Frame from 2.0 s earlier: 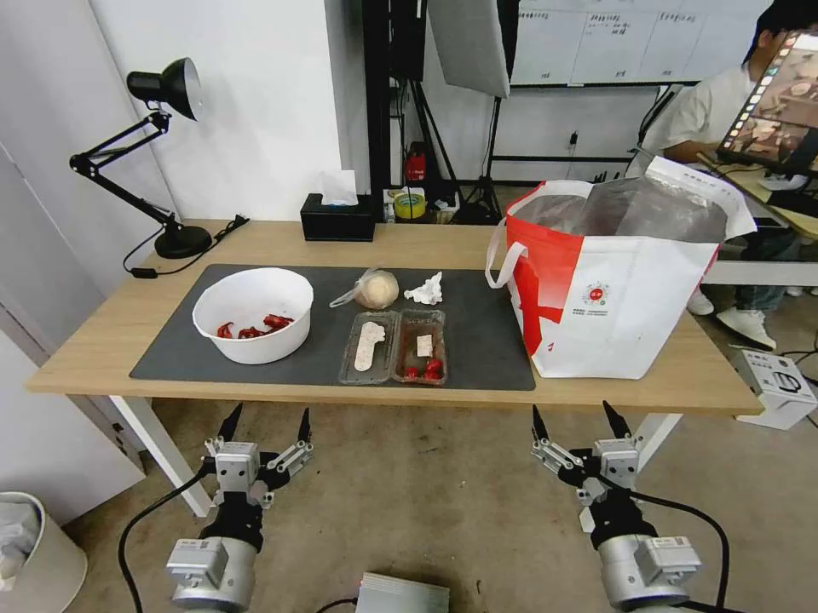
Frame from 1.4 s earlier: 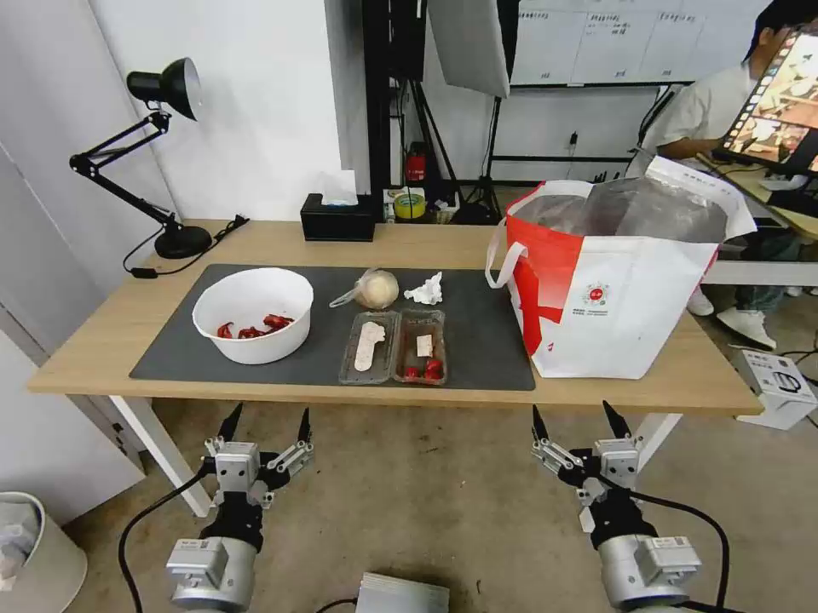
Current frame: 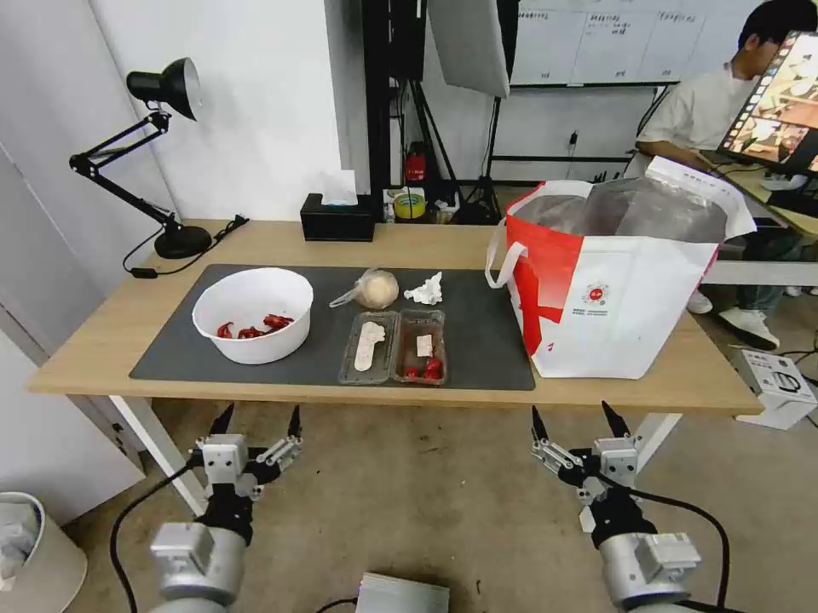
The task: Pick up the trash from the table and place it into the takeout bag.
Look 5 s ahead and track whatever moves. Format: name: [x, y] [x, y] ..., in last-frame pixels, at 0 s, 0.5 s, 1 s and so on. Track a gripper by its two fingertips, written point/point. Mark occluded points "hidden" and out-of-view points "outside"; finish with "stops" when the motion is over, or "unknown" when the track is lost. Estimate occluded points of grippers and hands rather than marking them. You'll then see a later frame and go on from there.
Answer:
robot's left gripper: [230, 409]/[298, 408] [222, 415]/[285, 407] [234, 417]/[294, 407] [271, 415]/[319, 395] [303, 408]/[336, 376] [340, 401]/[364, 363] [365, 389]/[389, 352] [374, 389]/[399, 352] [382, 391]/[407, 354] stops
robot's right gripper: [604, 407]/[535, 411] [593, 404]/[531, 416] [572, 400]/[515, 417] [569, 398]/[513, 415] [558, 394]/[504, 412] [553, 394]/[500, 412] [562, 393]/[508, 411] [564, 393]/[510, 411] stops

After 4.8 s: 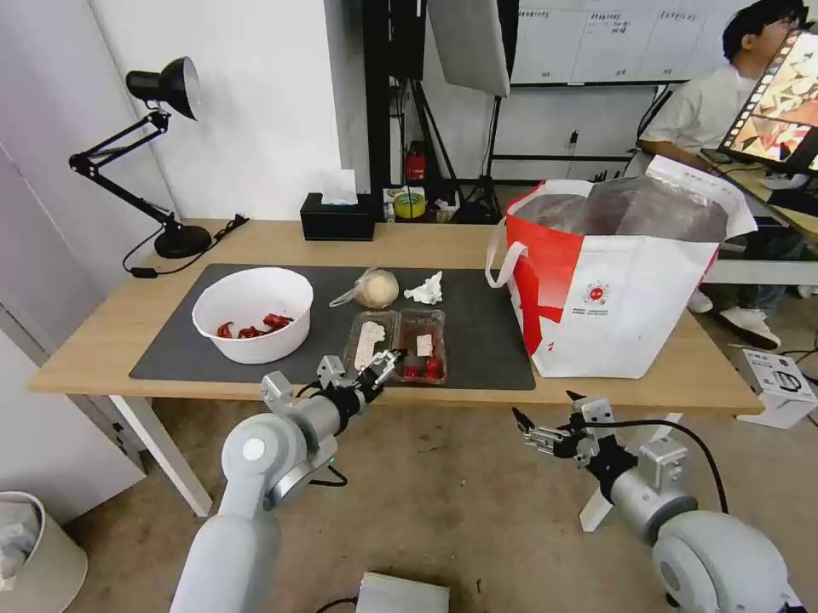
clear plastic clamshell food box: [394, 347] [394, 347] [394, 345] [398, 342] [403, 341] [412, 342] [421, 345] stops
robot's left gripper: [382, 388]/[406, 350] [377, 386]/[400, 348] [373, 377]/[394, 338] [360, 362]/[379, 322] [359, 345]/[375, 304] [373, 338]/[390, 297] [420, 354]/[445, 317] [413, 341]/[448, 315] [426, 316]/[458, 325] [429, 329]/[432, 331] [424, 347]/[424, 347]
robot's right gripper: [569, 395]/[515, 411] [568, 398]/[513, 414] [568, 400]/[513, 416] [567, 400]/[512, 416] [567, 400]/[513, 416] [572, 400]/[517, 415] [582, 401]/[526, 415] [588, 404]/[530, 419] stops

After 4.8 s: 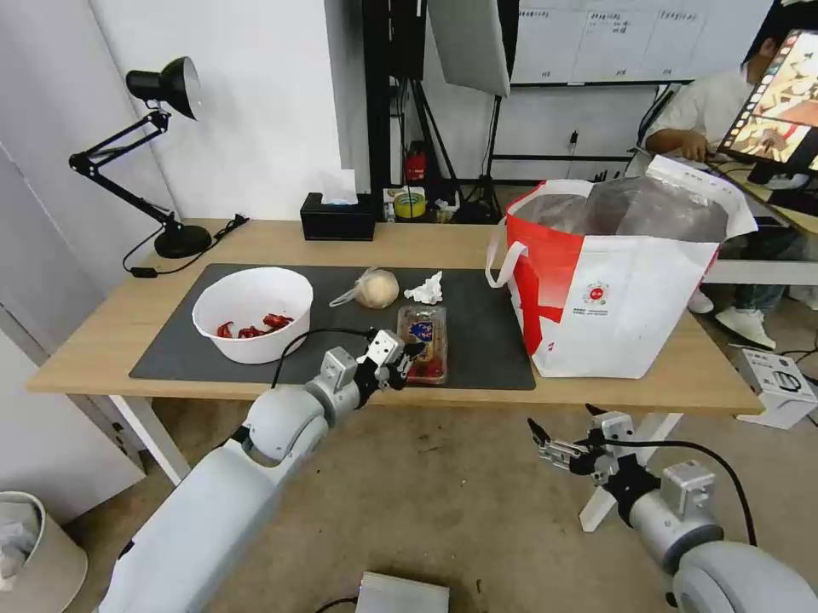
robot's right gripper: [588, 409]/[531, 422] [593, 407]/[535, 420] [563, 387]/[517, 387] [536, 351]/[506, 335] [490, 342]/[463, 318] [460, 341]/[430, 318] [457, 338]/[423, 317] [446, 339]/[411, 318] [445, 345]/[409, 325] [440, 350]/[402, 330] [431, 350]/[411, 339]

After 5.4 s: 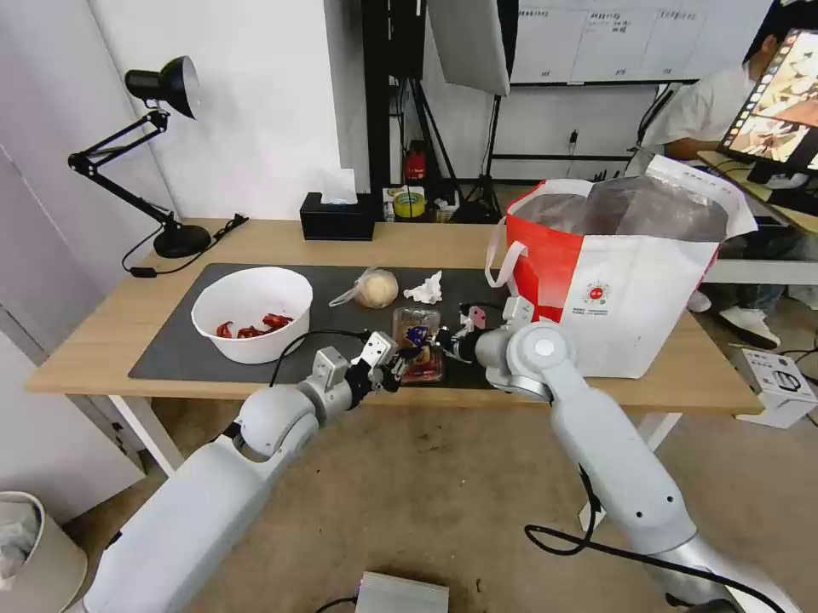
clear plastic clamshell food box: [417, 346] [417, 346] [418, 346] [416, 334] [419, 310] [444, 238] [522, 176] [591, 177] [616, 188] hidden hidden
robot's left gripper: [420, 349]/[420, 349] [415, 346]/[416, 347] [389, 347]/[389, 348] [334, 352]/[361, 369] [303, 356]/[352, 383] [292, 358]/[343, 382] [285, 358]/[337, 380] [292, 360]/[344, 381] stops
robot's right gripper: [426, 346]/[422, 343] [428, 348]/[427, 348] [427, 344]/[427, 343] [418, 325]/[418, 325] [420, 303]/[420, 303] [446, 225]/[446, 225] [531, 160]/[531, 160] [628, 154]/[628, 154] [631, 179]/[631, 179] [623, 189]/[623, 189] [628, 200]/[612, 190]

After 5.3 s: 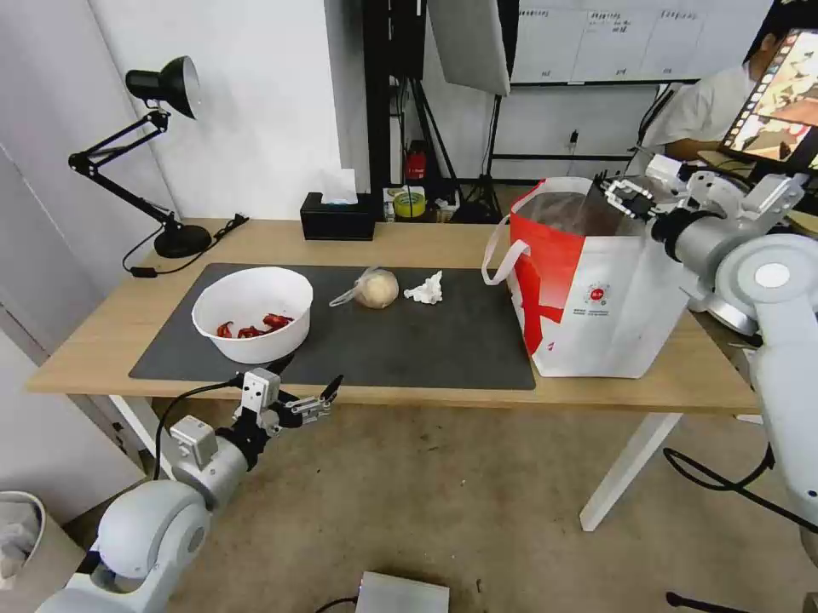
robot's left gripper: [291, 358]/[342, 378] [277, 354]/[329, 373] [257, 349]/[309, 366] [233, 355]/[287, 367] [221, 368]/[274, 377] [222, 372]/[275, 381] [238, 365]/[290, 377] stops
robot's right gripper: [627, 202]/[600, 182] [555, 188]/[515, 182] [545, 277]/[500, 298] [550, 335]/[503, 352] [563, 359]/[514, 370] [557, 375]/[508, 386] [511, 358]/[465, 368] [500, 308]/[455, 311] [472, 284]/[426, 287] [466, 276]/[423, 278] [454, 276]/[412, 279]

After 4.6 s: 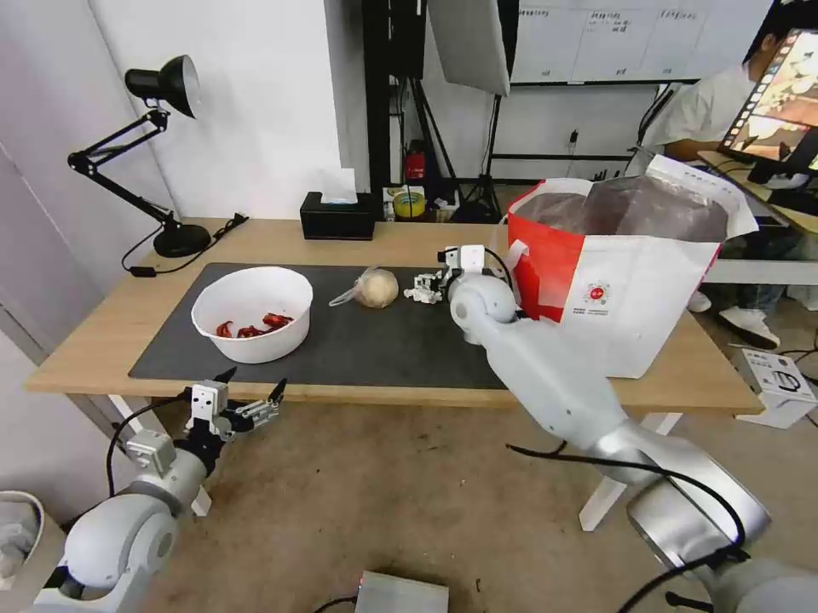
crumpled white tissue: [426, 290] [426, 290] [426, 290] [429, 289] [437, 285] [441, 269] [474, 195] [584, 134] [634, 157] hidden hidden
robot's right gripper: [463, 275]/[420, 276] [453, 279]/[410, 281] [453, 287]/[412, 290] [450, 293]/[417, 295] [439, 297]/[430, 298] [428, 287]/[428, 287] [455, 213]/[455, 213] [574, 138]/[573, 138] [625, 167]/[623, 167] [647, 177]/[605, 178] [637, 171]/[568, 173]

